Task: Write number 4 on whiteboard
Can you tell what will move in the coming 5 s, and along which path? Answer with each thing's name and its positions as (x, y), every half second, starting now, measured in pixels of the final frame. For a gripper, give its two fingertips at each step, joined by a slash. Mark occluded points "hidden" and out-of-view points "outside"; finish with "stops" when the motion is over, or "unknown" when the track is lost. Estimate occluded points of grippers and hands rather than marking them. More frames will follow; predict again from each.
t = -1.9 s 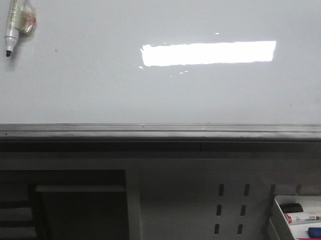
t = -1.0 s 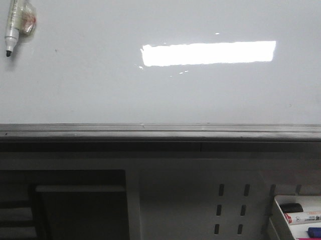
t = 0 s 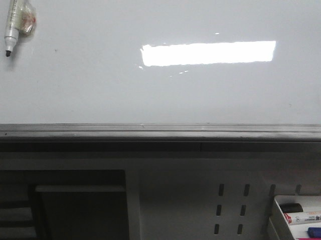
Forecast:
black-tipped marker with taped red magnet: (15, 15) (15, 15) (15, 15) (15, 15) (15, 15) (15, 15) (19, 14) (30, 7) (76, 10) (110, 30) (145, 49)
left gripper: outside outside outside outside outside (23, 25)/(2, 27) (28, 30)/(9, 34) (38, 23)/(22, 26) (77, 42)/(63, 37) (105, 68)/(92, 59) (134, 93)/(120, 81)
right gripper: outside outside outside outside outside outside outside outside (303, 35)/(285, 1) (258, 35)/(238, 1) (212, 36)/(192, 0)

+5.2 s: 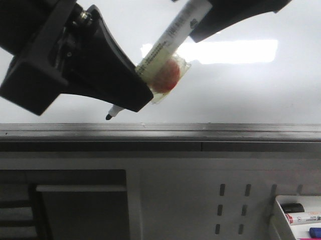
black-tipped marker with taped red magnet: (159, 56) (158, 56) (157, 56) (165, 29) hidden (148, 0) (125, 25) (161, 31) (160, 4) (151, 33) (147, 34)
left gripper: (145, 104)/(131, 90) (145, 101)/(131, 88) (145, 98)/(131, 86) (110, 29)/(93, 20) outside outside outside outside outside outside outside
right gripper: (194, 36)/(173, 0) (187, 41)/(171, 16) (180, 47)/(169, 32) (191, 21)/(179, 7) outside outside (133, 23)/(130, 14) (170, 32)/(165, 21) outside (162, 31)/(157, 18) (166, 32)/(158, 18)

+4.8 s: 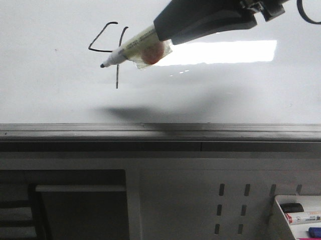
black-tipped marker with taped red magnet: (148, 39) (144, 27) (139, 14) (140, 16) (134, 11) hidden (24, 15) (31, 17) (34, 19) stops
left gripper: outside outside (133, 52)/(113, 46) (129, 57)/(113, 48) (127, 49)/(111, 40) (43, 12)/(24, 8) (28, 27)/(7, 26) (36, 35)/(14, 34) (41, 38)/(17, 37) (43, 41)/(14, 40) outside
right gripper: (163, 37)/(156, 23) (169, 24)/(160, 11) (176, 10)/(165, 0) (176, 10)/(165, 0) (180, 3)/(169, 0) outside outside outside outside outside outside

